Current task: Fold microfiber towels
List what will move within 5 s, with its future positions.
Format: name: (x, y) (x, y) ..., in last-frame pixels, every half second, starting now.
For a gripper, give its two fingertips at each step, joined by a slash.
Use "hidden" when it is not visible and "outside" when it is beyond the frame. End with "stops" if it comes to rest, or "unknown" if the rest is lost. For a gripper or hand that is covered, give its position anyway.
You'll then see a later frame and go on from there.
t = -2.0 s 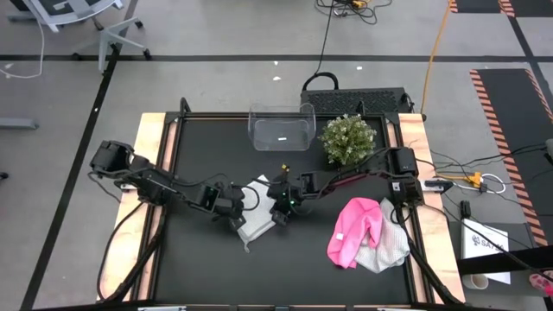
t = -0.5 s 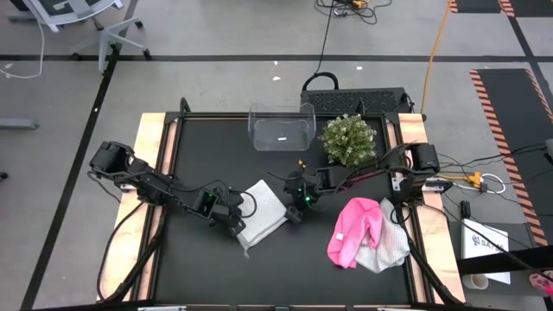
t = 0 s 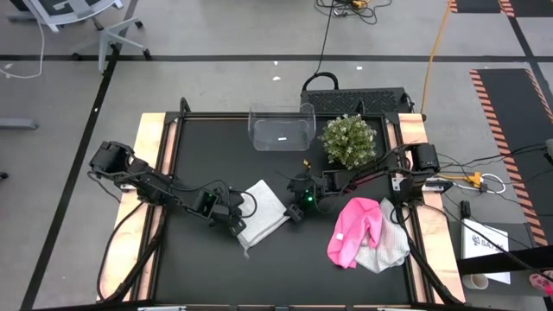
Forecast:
left gripper: (239, 219)/(242, 214) (238, 219)/(241, 214) (237, 219)/(240, 214) (236, 219)/(239, 213) (233, 218)/(236, 210) (239, 208)/(241, 196) (238, 201)/(242, 187) (240, 199)/(245, 184) (243, 200)/(248, 187) (245, 199)/(248, 192) (248, 199)/(250, 195)

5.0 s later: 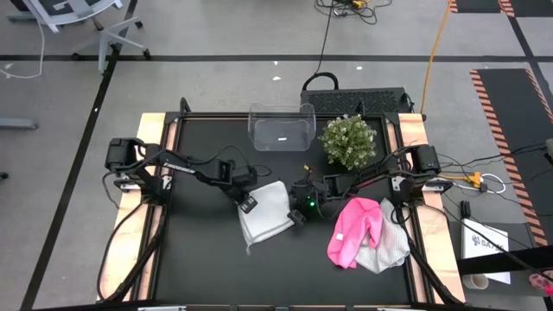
folded white towel: (264, 213) (264, 206) (274, 162) (278, 140) (281, 119) (280, 120) (279, 125) (280, 129) stops
left gripper: (248, 199)/(250, 195) (253, 189)/(255, 186) (262, 151)/(264, 148) (265, 131)/(267, 128) (267, 112)/(270, 109) (267, 110)/(269, 108) (266, 114)/(271, 110) (265, 119)/(275, 112) (262, 122)/(273, 115) (250, 132)/(261, 123) (227, 151)/(233, 140)
right gripper: (289, 210)/(288, 206) (283, 206)/(282, 202) (289, 165)/(288, 162) (293, 145)/(293, 142) (298, 125)/(297, 122) (296, 128)/(296, 125) (294, 135)/(294, 128) (295, 139)/(295, 127) (294, 138)/(294, 124) (290, 133)/(291, 120) (280, 128)/(284, 119)

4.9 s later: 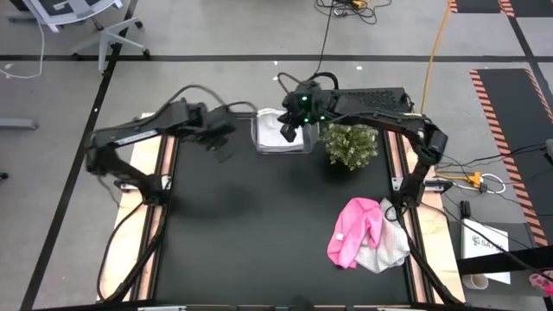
left gripper: (229, 149)/(236, 138) (217, 158)/(221, 148) (208, 164)/(208, 155) stops
right gripper: (281, 127)/(285, 117) (278, 131)/(281, 125) (278, 134)/(281, 130) (287, 137)/(290, 134) (290, 137)/(293, 133) (293, 128)/(296, 125) (296, 127)/(299, 123) (299, 126)/(301, 123) (297, 129)/(299, 125) (298, 134)/(301, 130) (304, 144)/(307, 141)

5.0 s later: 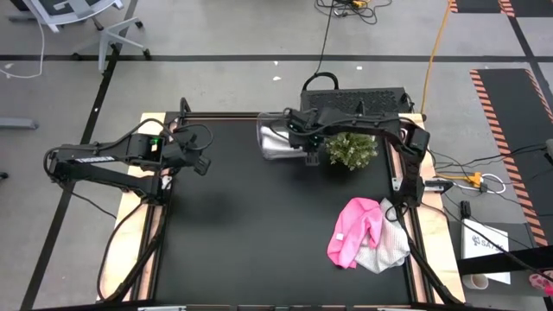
folded white towel: (286, 137) (289, 146) (290, 147) (291, 147) (291, 147) (291, 147) (291, 148) (291, 150) (291, 157) stops
clear plastic container: (290, 136) (295, 143) (295, 143) (295, 143) (295, 143) (295, 143) (295, 143) (295, 143) (293, 149) stops
right gripper: (304, 144)/(307, 141) (308, 148)/(310, 144) (294, 144)/(297, 141) (281, 140)/(283, 137) (274, 139)/(277, 135) (273, 138)/(276, 135) (275, 138)/(278, 135) (279, 142)/(282, 138) (282, 152)/(285, 149) stops

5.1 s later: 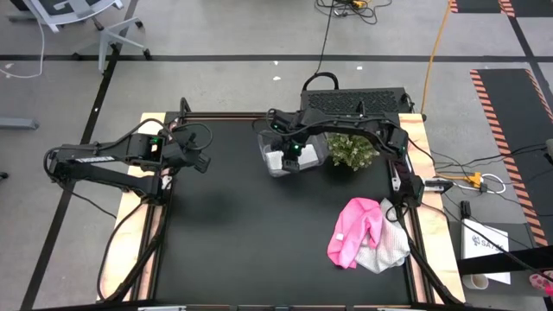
folded white towel: (291, 159) (291, 159) (291, 160) (291, 160) (291, 159) (291, 153) (291, 149) stops
clear plastic container: (293, 151) (293, 151) (293, 152) (293, 152) (293, 151) (294, 145) (295, 140) stops
left gripper: (209, 161)/(210, 152) (213, 159)/(213, 151) (216, 158)/(217, 150) (219, 156)/(220, 149) (262, 171)/(262, 165) (270, 170)/(270, 165) (269, 167)/(269, 162) (259, 166)/(259, 161) (253, 167)/(253, 162) stops
right gripper: (283, 154)/(285, 150) (285, 151)/(287, 148) (288, 149)/(290, 145) (290, 146)/(292, 143) (309, 142)/(310, 138) (317, 141)/(318, 137) (324, 145)/(324, 141) (334, 164)/(333, 158) (346, 187)/(343, 177) (351, 203)/(346, 189) (349, 203)/(347, 196)

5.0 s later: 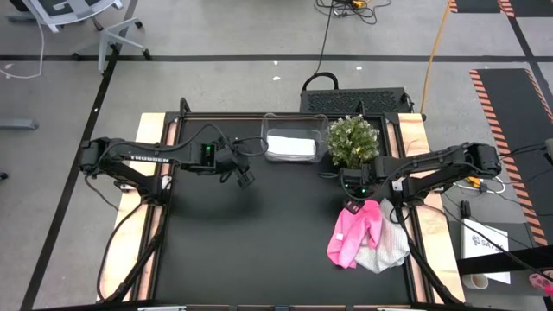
pink towel: (353, 231) (353, 232) (334, 225) (319, 209) (313, 203) (313, 203) (314, 203) (314, 203) (314, 203) (294, 197) (275, 185)
left gripper: (252, 168)/(252, 162) (252, 168)/(252, 162) (259, 173)/(259, 166) (270, 186)/(270, 175) (280, 200)/(280, 185) (284, 212)/(286, 196) (284, 216)/(287, 202) (284, 209)/(285, 205) (286, 202)/(287, 199) (267, 177)/(268, 174) (242, 169)/(243, 166)
right gripper: (349, 203)/(347, 196) (348, 202)/(347, 199) (322, 192)/(321, 188) (314, 177)/(313, 174) (311, 172)/(310, 168) (312, 172)/(311, 169) (312, 173)/(311, 169) (312, 173)/(311, 169) (312, 173)/(311, 169) (309, 171)/(308, 168) (308, 167)/(308, 163)

